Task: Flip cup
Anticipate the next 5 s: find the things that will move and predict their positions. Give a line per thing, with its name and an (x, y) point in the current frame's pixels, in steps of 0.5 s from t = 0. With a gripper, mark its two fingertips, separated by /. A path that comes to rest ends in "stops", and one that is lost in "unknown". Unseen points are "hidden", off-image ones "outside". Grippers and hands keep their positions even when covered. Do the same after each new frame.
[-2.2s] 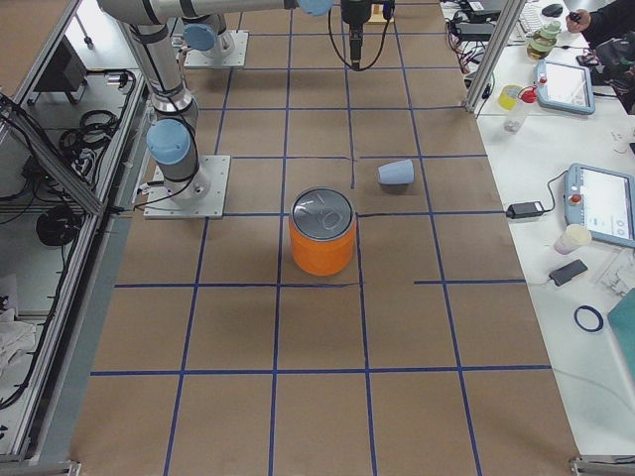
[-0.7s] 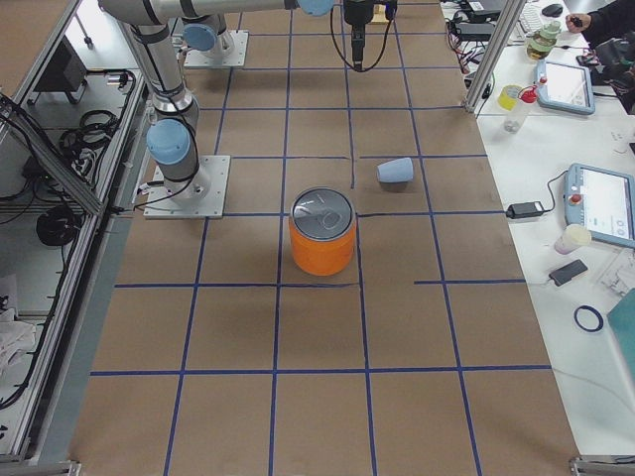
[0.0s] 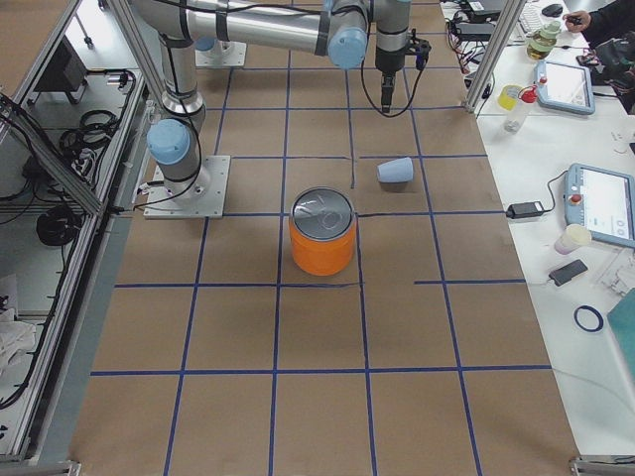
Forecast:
light blue cup: (395, 171) (395, 171) (395, 171) (393, 163) (385, 131) (378, 101) (370, 85) (367, 86) (363, 87) stops
left gripper: (386, 113)/(385, 100) (397, 149)/(396, 135) (400, 168)/(399, 153) (400, 172)/(397, 156) (394, 136)/(385, 124) (388, 102)/(373, 92) (379, 80)/(362, 80) (377, 80)/(357, 81) (374, 81)/(353, 83) (371, 82)/(348, 84) (370, 69)/(347, 71)

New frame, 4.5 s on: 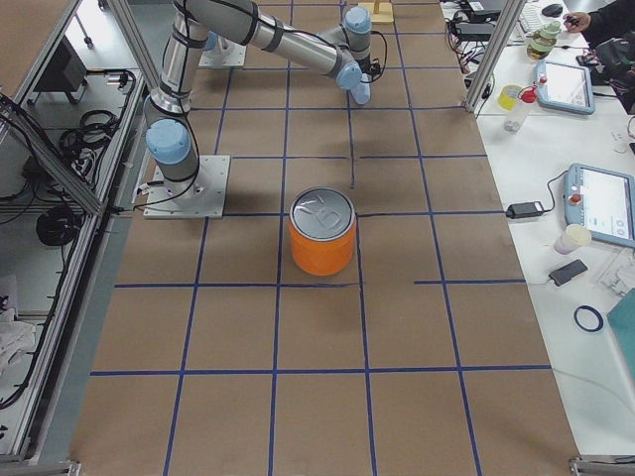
light blue cup: (359, 88) (359, 88) (359, 88) (359, 88) (359, 88) (359, 88) (359, 88) (359, 88) (360, 87) (362, 80) (367, 58)
left gripper: (371, 82)/(348, 84) (370, 68)/(347, 70) (369, 53)/(346, 55) (366, 51)/(345, 51) (361, 59)/(346, 56) (356, 68)/(346, 61) (351, 71)/(345, 62) (345, 72)/(343, 62) stops
right gripper: outside outside outside outside outside (362, 58)/(361, 51) (361, 65)/(360, 59) (358, 75)/(358, 70) (360, 76)/(360, 71) (363, 72)/(363, 67) (367, 52)/(367, 47)

